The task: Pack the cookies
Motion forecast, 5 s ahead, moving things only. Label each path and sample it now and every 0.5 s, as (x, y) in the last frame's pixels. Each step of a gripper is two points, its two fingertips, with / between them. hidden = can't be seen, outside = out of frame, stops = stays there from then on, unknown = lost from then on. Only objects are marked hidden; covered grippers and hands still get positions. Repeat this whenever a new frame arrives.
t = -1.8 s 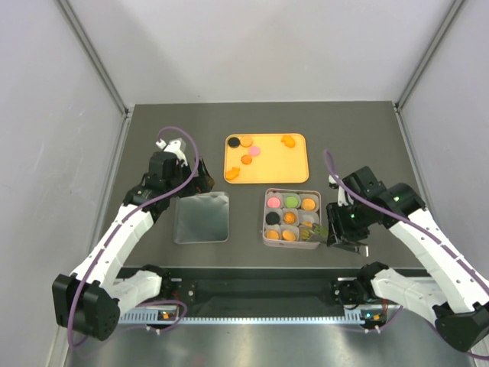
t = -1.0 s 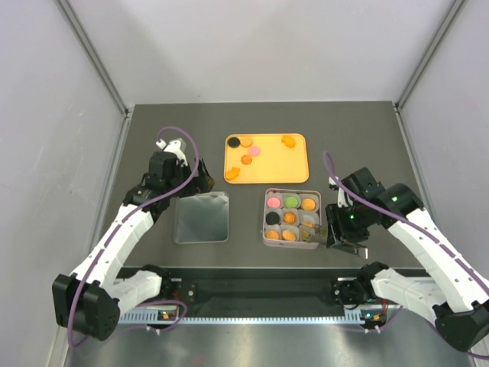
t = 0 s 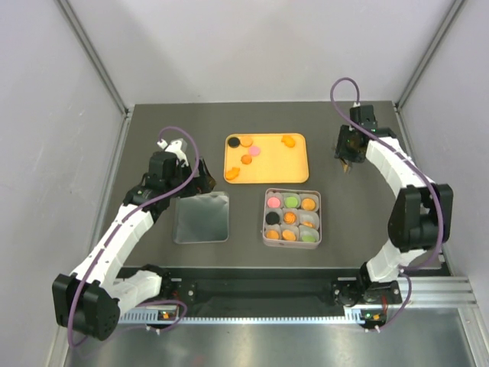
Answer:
metal tongs: (344, 154) (340, 165) (338, 171) stops
pink tin lid with rabbit picture: (202, 218) (202, 218) (202, 218) (202, 215) (203, 204) (206, 199) (211, 198) (216, 196) (230, 181) (253, 157) (256, 151)
robot's left gripper: (191, 187)/(215, 182) (193, 191)/(216, 186) (186, 197)/(207, 191) (158, 203)/(170, 197) (174, 216)/(181, 212) (179, 212)/(179, 212) (180, 211)/(180, 211) (189, 203)/(189, 203) (201, 187)/(206, 185) (238, 165)/(260, 174) (246, 167)/(263, 183)
robot's right gripper: (337, 157)/(348, 160) (335, 167)/(349, 171) (330, 167)/(352, 172) (323, 154)/(348, 159) (295, 163)/(320, 163) (270, 177)/(287, 175) (236, 186)/(250, 182) (226, 186)/(236, 185) (238, 170)/(239, 170) (261, 148)/(262, 149) (267, 144)/(268, 145)

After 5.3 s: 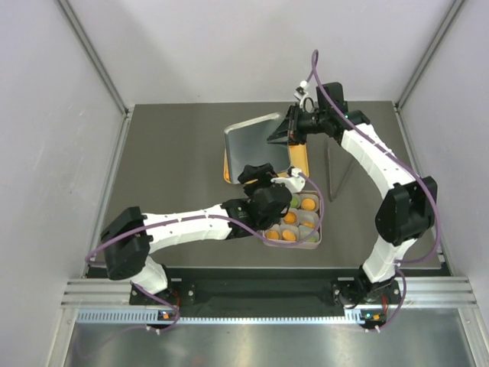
pink tin lid with rabbit picture: (257, 148) (264, 157) (271, 151) (282, 169) (291, 190) (293, 203) (296, 208) (296, 212) stops
robot's left gripper: (247, 165)/(259, 178) (258, 170)/(259, 172) (269, 163)/(272, 165) (278, 177)/(280, 176) (285, 197)/(286, 196) (287, 207)/(287, 206) (288, 211)/(289, 210) (289, 214)/(289, 213) (288, 214)/(288, 213) (284, 212)/(286, 208) (275, 213)/(278, 207)
robot's right gripper: (268, 141)/(269, 142) (271, 145)/(279, 152) (313, 115)/(332, 123) (314, 162)/(335, 170) (315, 179)/(335, 186) (311, 196)/(331, 202) (309, 202)/(326, 208) (308, 205)/(323, 211) (309, 208)/(322, 214) (310, 210)/(321, 215) (312, 211)/(322, 215)

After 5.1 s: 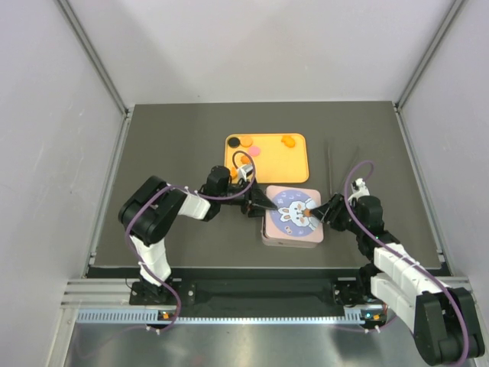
pink tin lid with rabbit picture: (294, 214) (294, 214) (294, 214) (291, 214) (290, 213) (288, 213) (287, 211) (287, 212) (286, 211) stops
pink square cookie tin: (292, 219) (292, 219) (292, 219) (291, 218) (290, 217) (288, 216) (287, 215) (287, 216) (286, 214) stops
robot's left gripper: (274, 212)/(277, 206) (263, 209)/(268, 202) (253, 212)/(262, 205) (256, 216)/(268, 212) (257, 219)/(269, 215) (260, 219)/(270, 216) (260, 219)/(270, 216) (258, 223)/(270, 218) (258, 223)/(271, 217) (248, 209)/(264, 204) (246, 198)/(261, 193)
robot's right gripper: (312, 211)/(322, 215) (313, 210)/(324, 214) (311, 208)/(321, 212) (306, 206)/(318, 209) (301, 205)/(317, 209) (294, 205)/(314, 208) (289, 203)/(313, 204) (288, 203)/(312, 205) (287, 193)/(309, 196) (284, 188)/(306, 190) (282, 187)/(304, 188)

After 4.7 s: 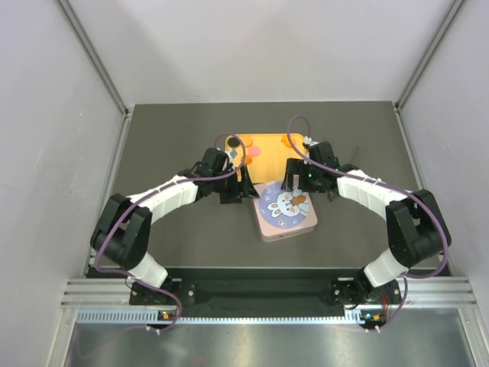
pink tin lid with rabbit picture: (285, 208) (284, 207) (283, 207) (275, 207) (259, 209) (256, 213) (259, 213) (258, 212) (259, 213) (262, 214) (267, 217)
pink square cookie tin: (285, 211) (284, 211) (283, 210) (275, 211) (259, 213) (256, 216) (259, 216) (258, 216) (259, 217) (261, 218) (267, 221)
robot's left gripper: (242, 201)/(258, 196) (250, 194)/(263, 189) (251, 194)/(260, 189) (249, 194)/(258, 189) (242, 184)/(254, 180) (246, 187)/(258, 183) (247, 187)/(259, 184) (246, 186)/(260, 183) (245, 186)/(263, 185) (246, 188)/(263, 187) (242, 198)/(260, 196)
robot's right gripper: (283, 187)/(305, 189) (281, 187)/(303, 188) (279, 187)/(301, 187) (278, 189)/(299, 189) (270, 206)/(287, 207) (275, 210)/(291, 214) (283, 207)/(291, 212) (283, 205)/(289, 211) (283, 206)/(289, 211) (285, 205)/(293, 210) (283, 199)/(299, 206)

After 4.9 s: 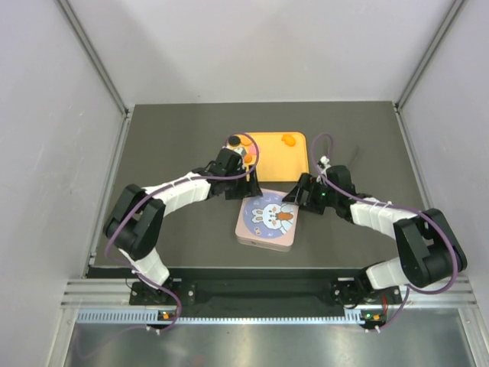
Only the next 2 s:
robot's left gripper: (244, 197)/(261, 195) (235, 201)/(255, 197) (226, 228)/(244, 223) (235, 237)/(243, 233) (234, 235)/(242, 232)
robot's right gripper: (283, 200)/(299, 206) (284, 200)/(303, 206) (279, 213)/(298, 216) (278, 222)/(294, 225) (279, 221)/(296, 225)

